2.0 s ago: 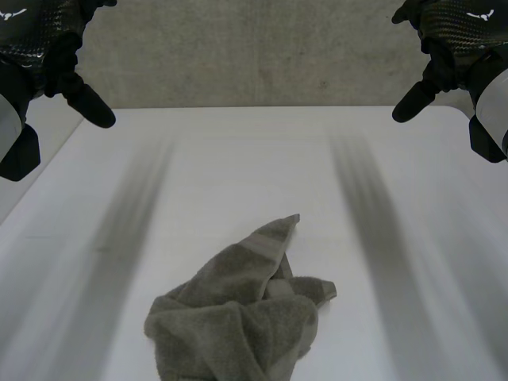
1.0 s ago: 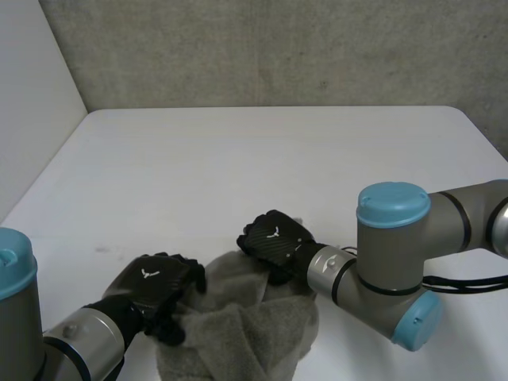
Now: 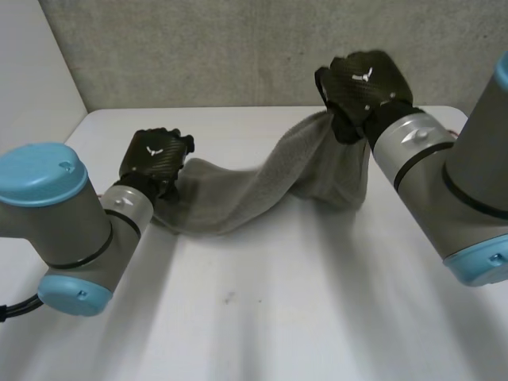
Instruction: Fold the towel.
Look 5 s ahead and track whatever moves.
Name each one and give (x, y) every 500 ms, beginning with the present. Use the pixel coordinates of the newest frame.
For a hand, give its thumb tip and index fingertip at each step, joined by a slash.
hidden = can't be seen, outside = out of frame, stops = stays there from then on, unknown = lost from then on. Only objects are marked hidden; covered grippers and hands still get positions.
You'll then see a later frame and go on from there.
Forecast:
gray towel: (270, 179) (318, 161) (302, 214) (327, 139) (310, 181) (289, 193) (276, 218) (270, 218) (275, 216) (278, 218) (248, 248)
left hand: (174, 199)/(190, 151) (189, 255)/(208, 185) (214, 318)/(234, 271) (252, 256)/(256, 188) (212, 233)/(213, 190) (180, 219)/(188, 182) (180, 222)/(194, 179) (210, 241)/(227, 199) (206, 225)/(220, 195) (190, 195)/(201, 172) (167, 219)/(183, 199)
right hand: (341, 137)/(325, 103) (381, 63)/(368, 26) (381, 131)/(368, 103) (425, 32)/(414, 6) (383, 111)/(368, 78) (387, 139)/(374, 110) (387, 199)/(375, 178) (384, 216)/(371, 193) (392, 200)/(379, 178) (403, 171)/(387, 148) (384, 195)/(360, 170)

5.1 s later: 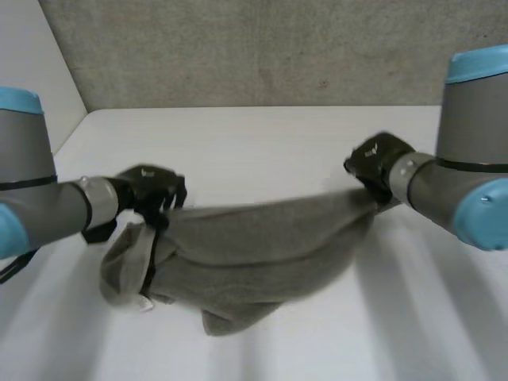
gray towel: (242, 254) (242, 20) (240, 203) (244, 207) (243, 209) (241, 210) (242, 209) (246, 199) (261, 176) (262, 181) (260, 92)
left hand: (163, 224)/(179, 205) (107, 48)/(118, 20) (155, 244)/(172, 222) (130, 252)/(148, 226) (119, 262)/(138, 234) (130, 273)/(151, 241) (143, 279)/(161, 245) (110, 242)/(124, 218) (73, 174)/(95, 148) (116, 168)/(130, 152) (104, 99)/(115, 81)
right hand: (380, 200)/(354, 175) (406, 22)/(398, 3) (370, 244)/(352, 219) (383, 251)/(365, 221) (388, 254)/(369, 223) (388, 255)/(368, 224) (388, 256)/(368, 224) (402, 232)/(382, 200) (450, 153)/(427, 124) (427, 158)/(406, 138) (432, 98)/(419, 82)

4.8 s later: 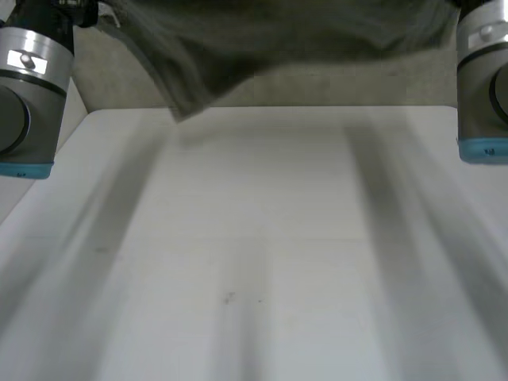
gray towel: (262, 28) (256, 187) (266, 197) (266, 198) (266, 198) (267, 214) (268, 230) (268, 239) (265, 220) (264, 214) (260, 213)
left hand: (89, 21)/(97, 6) (126, 217)/(141, 193) (118, 233)/(132, 206) (119, 234)/(134, 208) (119, 234)/(134, 208) (105, 253)/(123, 227) (91, 273)/(111, 247) (85, 276)/(106, 250) (114, 214)/(129, 190) (130, 195)/(152, 160) (125, 181)/(159, 125)
right hand: (464, 10)/(454, 0) (386, 231)/(366, 206) (408, 248)/(393, 207) (405, 259)/(391, 226) (403, 257)/(391, 231) (429, 270)/(412, 245) (455, 283)/(433, 259) (467, 280)/(442, 256) (421, 211)/(407, 190) (400, 189)/(389, 152) (414, 148)/(410, 85)

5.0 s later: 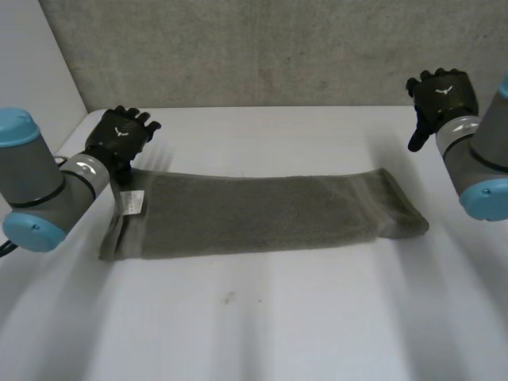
gray towel: (260, 213) (264, 215) (264, 215) (262, 215) (260, 215) (259, 215) (258, 215) (264, 217) (295, 224) (302, 225) (260, 232)
left hand: (125, 181)/(159, 125) (114, 198)/(137, 128) (115, 215)/(144, 152) (120, 221)/(145, 162) (125, 228)/(145, 171) (121, 224)/(140, 168) (118, 221)/(136, 165) (117, 217)/(135, 160) (129, 210)/(153, 148) (118, 202)/(142, 132) (136, 207)/(158, 133)
right hand: (414, 148)/(410, 85) (422, 237)/(403, 176) (416, 245)/(397, 189) (417, 240)/(402, 199) (418, 234)/(406, 210) (419, 236)/(407, 211) (421, 238)/(407, 212) (431, 237)/(417, 212) (479, 229)/(468, 206) (391, 143)/(375, 111) (213, 278)/(163, 236)

